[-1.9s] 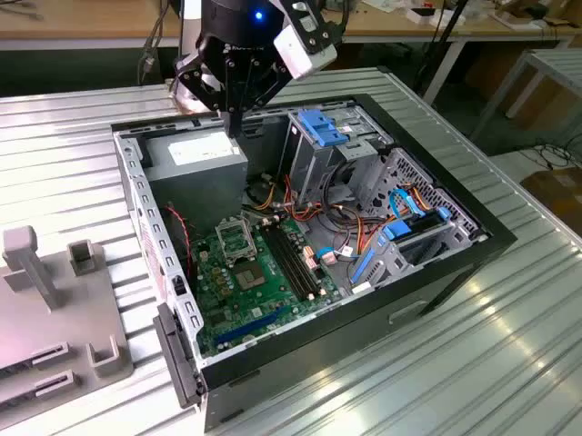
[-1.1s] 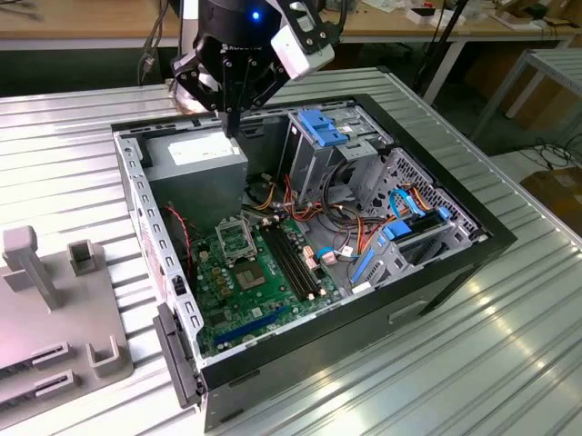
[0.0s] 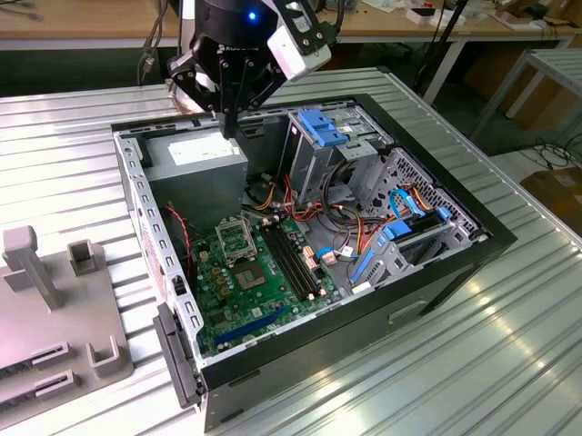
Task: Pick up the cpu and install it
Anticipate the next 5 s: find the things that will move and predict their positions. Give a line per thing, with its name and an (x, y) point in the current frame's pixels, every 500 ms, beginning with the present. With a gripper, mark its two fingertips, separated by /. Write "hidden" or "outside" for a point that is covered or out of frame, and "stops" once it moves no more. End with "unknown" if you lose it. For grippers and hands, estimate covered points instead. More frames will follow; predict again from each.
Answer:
gripper: (227, 133)/(227, 133) (227, 133)/(226, 134) (226, 134)/(225, 134) (225, 134)/(224, 134) (224, 134)/(223, 135) (223, 135)/(223, 135) (222, 135)/(221, 135) (220, 135)/(219, 135) (218, 135)/(218, 135) stops

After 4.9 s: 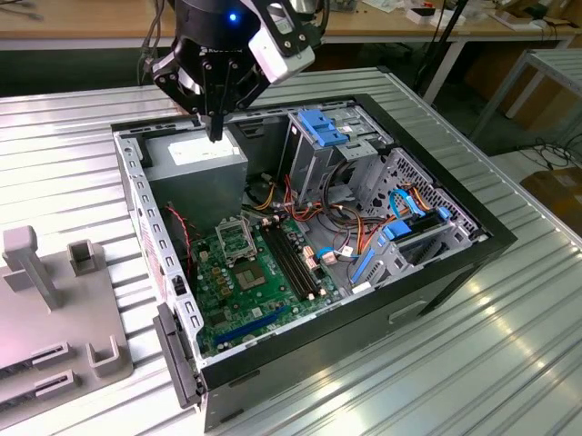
gripper: (214, 136)/(214, 136) (212, 136)/(211, 136) (210, 136)/(210, 137) (208, 137)/(208, 137) (206, 137)/(206, 137) (205, 137)/(205, 137) (203, 138)/(203, 138) (202, 138)/(201, 138) (200, 138)/(199, 138) stops

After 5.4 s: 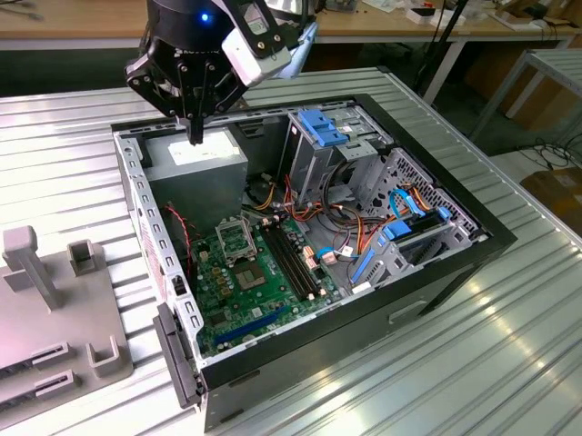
gripper: (195, 139)/(194, 139) (193, 139)/(192, 139) (191, 139)/(190, 140) (189, 140)/(188, 140) (187, 140)/(187, 140) (186, 140)/(185, 140) (184, 141)/(184, 141) (183, 141)/(182, 141) stops

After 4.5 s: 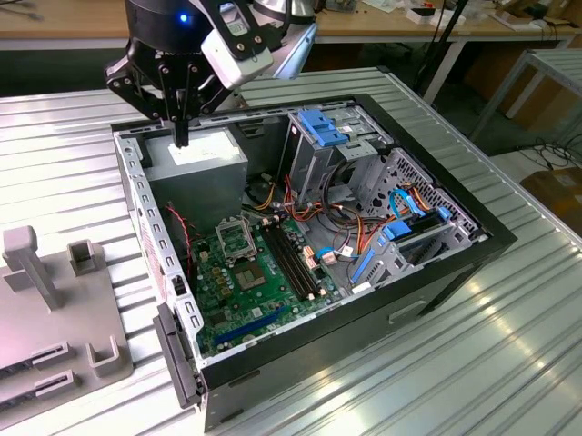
gripper: (180, 141)/(180, 141) (179, 142)/(178, 142) (178, 142)/(177, 142) (176, 142)/(176, 142) (174, 142)/(173, 143) (170, 143)/(169, 143) (168, 144)/(167, 144) (166, 144)/(165, 144) (164, 144)/(163, 144) (161, 145)/(161, 145) (159, 145)/(158, 145)

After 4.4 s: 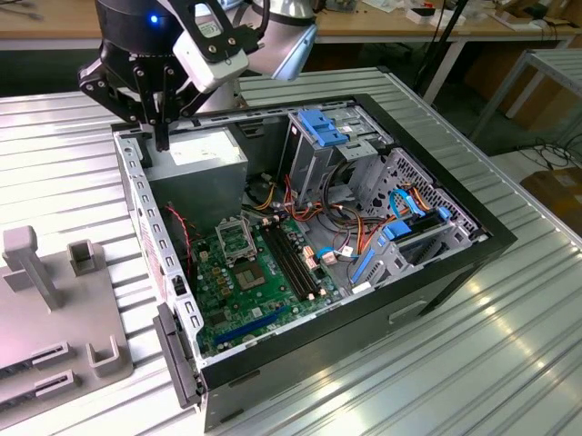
gripper: (162, 145)/(161, 145) (159, 145)/(159, 145) (157, 145)/(157, 146) (155, 146)/(154, 146) (153, 146)/(152, 146) (151, 147)/(151, 147) (149, 147)/(149, 147) (147, 147)/(146, 148) (144, 148)/(144, 148) (141, 149)/(141, 149) (136, 150)/(136, 150)

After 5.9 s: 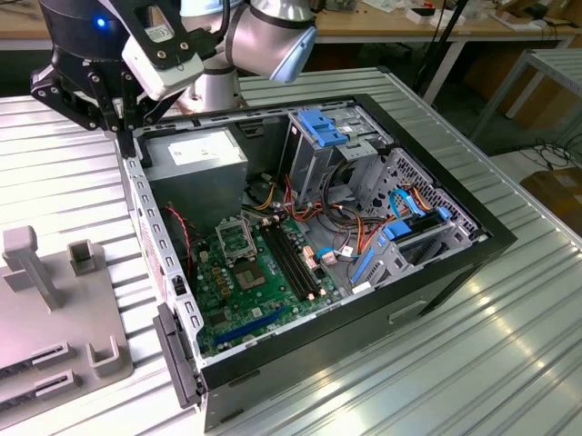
gripper: (128, 151)/(127, 151) (124, 152)/(123, 152) (120, 153)/(120, 153) (117, 154)/(116, 154) (113, 155)/(112, 155) (110, 155)/(109, 155) (106, 156)/(105, 156) (102, 157)/(101, 157) (98, 158)/(98, 158) (95, 158)/(94, 158) (90, 159)/(89, 159)

